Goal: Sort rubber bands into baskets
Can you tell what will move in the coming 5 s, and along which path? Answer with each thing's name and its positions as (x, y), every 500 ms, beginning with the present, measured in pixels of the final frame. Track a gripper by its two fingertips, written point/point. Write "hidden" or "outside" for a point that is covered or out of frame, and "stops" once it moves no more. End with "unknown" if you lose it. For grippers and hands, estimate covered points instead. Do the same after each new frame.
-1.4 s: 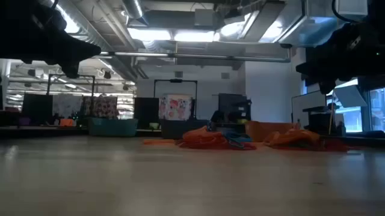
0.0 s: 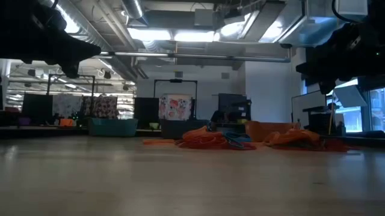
orange rubber band: (272, 142) (272, 142) (272, 142) (272, 142) (272, 142) (272, 142) (270, 137) (263, 116) (269, 113) hidden hidden
robot's left gripper: (99, 51)/(99, 51) (99, 51)/(99, 51) (101, 38)/(101, 37) (112, 49)/(112, 49) (118, 54)/(118, 54) (122, 55)/(122, 55) (122, 56)/(122, 56) (122, 49)/(122, 49) (138, 51)/(138, 51) (143, 65)/(143, 65) (143, 65)/(143, 65)
robot's right gripper: (297, 70)/(297, 71) (297, 71)/(297, 71) (294, 66)/(293, 67) (280, 71)/(280, 71) (266, 107)/(267, 107) (272, 139)/(276, 140) (272, 139)/(272, 139) (259, 105)/(259, 105) (268, 113)/(268, 112) (268, 109)/(273, 107) (280, 120)/(280, 120)

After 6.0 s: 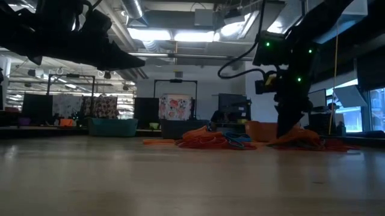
orange rubber band: (280, 140) (280, 139) (279, 138) (279, 138) (278, 139) (272, 139) (265, 139) (265, 139) (264, 136) (265, 116) hidden
robot's right gripper: (279, 139)/(279, 139) (266, 120)/(266, 120) (267, 115)/(267, 115) (270, 131)/(272, 130) (273, 137)/(274, 137) (255, 120)/(255, 120) (256, 102)/(256, 101) (262, 134)/(265, 132) (263, 136)/(263, 136) (264, 109)/(264, 109) (257, 95)/(257, 95)

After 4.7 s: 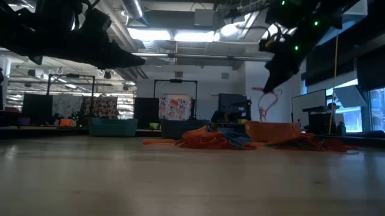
orange rubber band: (255, 143) (255, 143) (255, 143) (255, 143) (255, 143) (255, 143) (255, 143) (255, 140) (255, 124) (256, 107) (261, 102)
robot's left gripper: (144, 62)/(144, 62) (143, 64)/(143, 64) (143, 65)/(143, 65) (143, 68)/(143, 68) (142, 72)/(142, 72) stops
robot's right gripper: (264, 90)/(265, 90) (259, 112)/(259, 112) (247, 117)/(250, 116) (239, 127)/(242, 126) (248, 136)/(251, 134) (253, 138)/(256, 135) (256, 141)/(257, 139) (254, 137)/(254, 137) (247, 124)/(247, 123) (250, 97)/(250, 97) (267, 101)/(267, 101)

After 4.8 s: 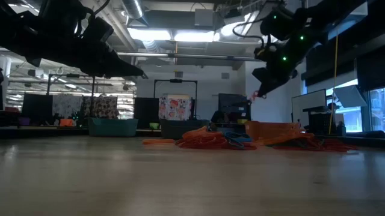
orange rubber band: (256, 97) (268, 109) hidden hidden hidden hidden hidden hidden hidden hidden hidden
orange rubber band: (159, 142) (159, 142) (159, 142) (159, 142) (159, 142) (159, 142) (158, 142) (157, 141) (169, 130) (202, 108) (247, 101)
robot's right gripper: (259, 96)/(260, 96) (272, 108)/(272, 108) (269, 114)/(274, 113) (243, 98)/(246, 101) (209, 82)/(211, 86) (172, 122)/(176, 123) (171, 142)/(174, 141) (171, 141)/(172, 141) (180, 121)/(180, 121) (216, 100)/(217, 100) (264, 93)/(264, 93)

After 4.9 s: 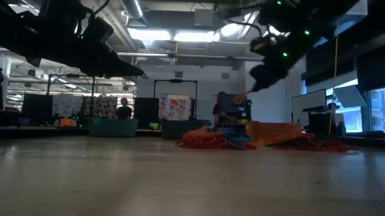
orange rubber band: (242, 97) (268, 117) hidden hidden hidden hidden hidden hidden hidden hidden hidden
orange rubber band: (264, 143) (264, 143) (264, 143) (264, 143) (264, 143) (264, 138) (265, 127) (268, 102) (272, 113) hidden hidden
robot's right gripper: (255, 90)/(255, 90) (277, 111)/(277, 111) (269, 117)/(276, 115) (257, 102)/(260, 103) (258, 126)/(260, 125) (267, 142)/(268, 141) (255, 121)/(255, 121) (265, 97)/(265, 96) (266, 111)/(267, 110) (251, 113)/(254, 114) (257, 130)/(260, 128)

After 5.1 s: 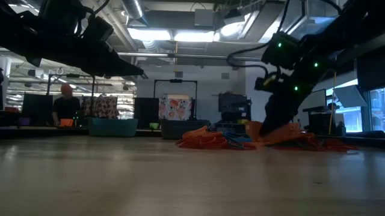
orange rubber band: (271, 143) (271, 143) (271, 136) (278, 115) (282, 105) hidden hidden hidden hidden hidden hidden
robot's right gripper: (260, 136)/(262, 133) (265, 142)/(265, 140) (266, 130)/(266, 130) (272, 98)/(272, 98) (279, 103)/(279, 103) (274, 102)/(275, 102) (261, 100)/(264, 103) (285, 115)/(286, 117) (297, 125)/(297, 125) (298, 129)/(298, 128) (294, 125)/(294, 125)

